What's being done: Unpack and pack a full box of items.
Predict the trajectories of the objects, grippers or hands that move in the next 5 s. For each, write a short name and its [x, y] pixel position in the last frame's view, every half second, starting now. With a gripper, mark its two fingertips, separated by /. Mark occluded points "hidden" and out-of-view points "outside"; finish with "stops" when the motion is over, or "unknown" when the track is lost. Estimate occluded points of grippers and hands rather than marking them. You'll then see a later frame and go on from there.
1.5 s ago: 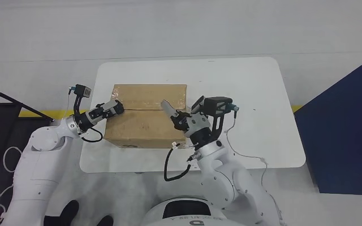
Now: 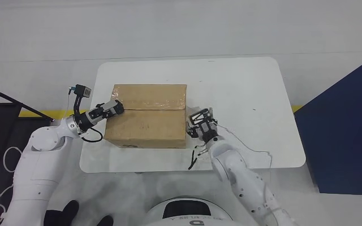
clear packing tape strip: [192, 111] [192, 106] [193, 106] hidden hidden hidden [187, 107] [179, 104] [170, 101] [161, 97] [155, 101]
robot's right gripper: [181, 124]/[210, 110] [187, 104]/[219, 100] [192, 100]/[227, 101] [177, 98]/[219, 98] [181, 109]/[220, 108] [185, 125]/[219, 117] [187, 104]/[220, 102] [192, 95]/[226, 100] [187, 93]/[228, 97] [152, 84]/[199, 81] [116, 75]/[167, 69]

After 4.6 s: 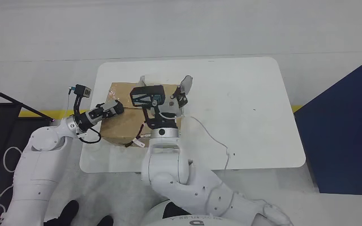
clear packing tape strip: [159, 97] [154, 102] [149, 107] [145, 111] stops
robot's left gripper: [122, 105]/[115, 101] [122, 105]/[115, 101] [122, 105]/[115, 101] [122, 105]/[115, 101] [120, 102]/[115, 98] [113, 103]/[107, 101] [114, 100]/[105, 93] [116, 102]/[108, 95] [116, 103]/[108, 97] [113, 103]/[104, 98] [110, 106]/[99, 101]
robot's right gripper: [141, 82]/[189, 77] [117, 72]/[169, 67] [138, 84]/[184, 83] [176, 107]/[210, 112] [176, 108]/[206, 114] [164, 105]/[196, 106] [153, 108]/[183, 106] [147, 109]/[175, 106] [120, 127]/[152, 117] [100, 125]/[128, 111] [140, 108]/[181, 97]

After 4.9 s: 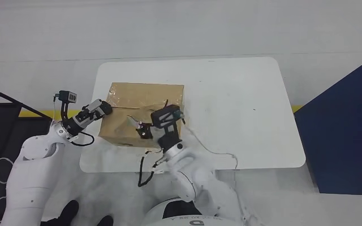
robot's left gripper: [110, 106]/[99, 101] [112, 106]/[102, 101] [114, 106]/[105, 101] [114, 108]/[105, 103] [112, 107]/[102, 103] [86, 112]/[93, 119] [89, 120]/[118, 136] [92, 130]/[124, 149] [87, 130]/[120, 145] [90, 125]/[123, 142] [97, 125]/[110, 131]
robot's right gripper: [125, 117]/[165, 101] [165, 99]/[195, 102] [162, 100]/[188, 105] [163, 101]/[184, 103] [156, 101]/[176, 103] stops

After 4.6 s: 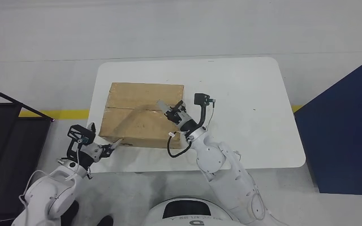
clear packing tape strip: [143, 112] [140, 112] [135, 114] [138, 111] [138, 111] [138, 111] [138, 111] [138, 111] [137, 110] [135, 109] [135, 108]
robot's left gripper: [91, 124]/[123, 140] [97, 125]/[106, 129] [85, 117]/[86, 117] [79, 106]/[79, 106] [94, 105]/[95, 106] [89, 104]/[61, 108] [80, 118]/[55, 109] [92, 119]/[73, 105] [98, 110]/[89, 103] [90, 102]/[90, 102] [92, 101]/[92, 101]

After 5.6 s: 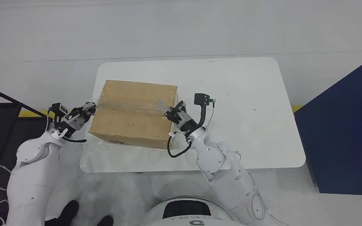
brown cardboard box: [136, 114] [140, 114] [145, 114] stops
clear packing tape strip: [135, 107] [139, 107] [144, 108] [144, 108] [144, 108] [144, 108] [144, 108] hidden hidden hidden hidden
robot's left gripper: [95, 103]/[95, 103] [103, 105]/[103, 105] [106, 106]/[106, 106] [108, 106]/[107, 106] [107, 106]/[107, 106] [107, 106]/[107, 106] [107, 106]/[107, 106] [107, 106]/[107, 106] [107, 106]/[107, 106] [107, 106]/[107, 106] [110, 111]/[103, 101]
robot's right gripper: [157, 101]/[176, 103] [157, 101]/[176, 103] [157, 101]/[176, 103] [154, 100]/[171, 105] [159, 96]/[171, 108] [139, 93]/[156, 109] [119, 94]/[141, 109] [103, 92]/[129, 109] [92, 90]/[119, 108] [80, 86]/[107, 106] [80, 83]/[105, 104]

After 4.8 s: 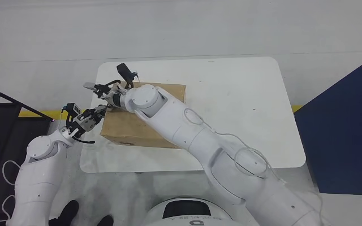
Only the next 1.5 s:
robot's left gripper: [108, 107]/[107, 105] [101, 114]/[84, 95] [80, 107]/[55, 89] [81, 107]/[55, 89]
robot's right gripper: [83, 83]/[109, 105] [70, 78]/[97, 96] [127, 59]/[141, 78] [216, 77]/[206, 94]

